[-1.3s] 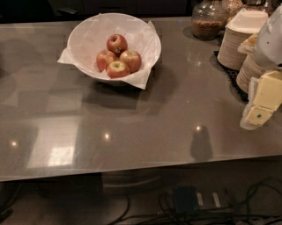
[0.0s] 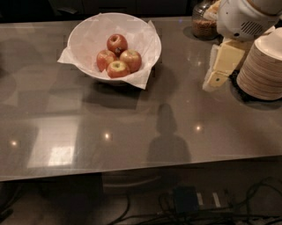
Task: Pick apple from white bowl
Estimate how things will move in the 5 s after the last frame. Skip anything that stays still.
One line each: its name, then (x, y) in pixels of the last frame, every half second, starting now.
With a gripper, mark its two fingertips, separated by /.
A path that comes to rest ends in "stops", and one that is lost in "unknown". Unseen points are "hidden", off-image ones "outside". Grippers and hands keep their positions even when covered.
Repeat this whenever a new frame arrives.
robot gripper: (207, 88)/(204, 16) (186, 73)/(182, 7) (168, 62)/(165, 3) (156, 56)/(152, 2) (151, 57)/(146, 5) (146, 57)/(140, 9) (138, 57)/(134, 19) (134, 55)/(131, 32) (133, 57)/(130, 41) (134, 63)/(130, 43) (133, 70)/(129, 47)

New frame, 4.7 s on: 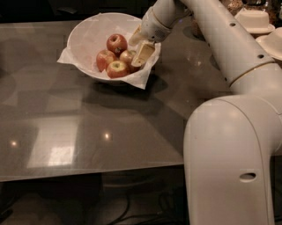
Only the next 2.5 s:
robot gripper: (135, 65)/(130, 44) (133, 71)/(129, 47) (132, 71)/(128, 49) (132, 71)/(128, 50) (131, 70)/(128, 48) (130, 69)/(127, 47)

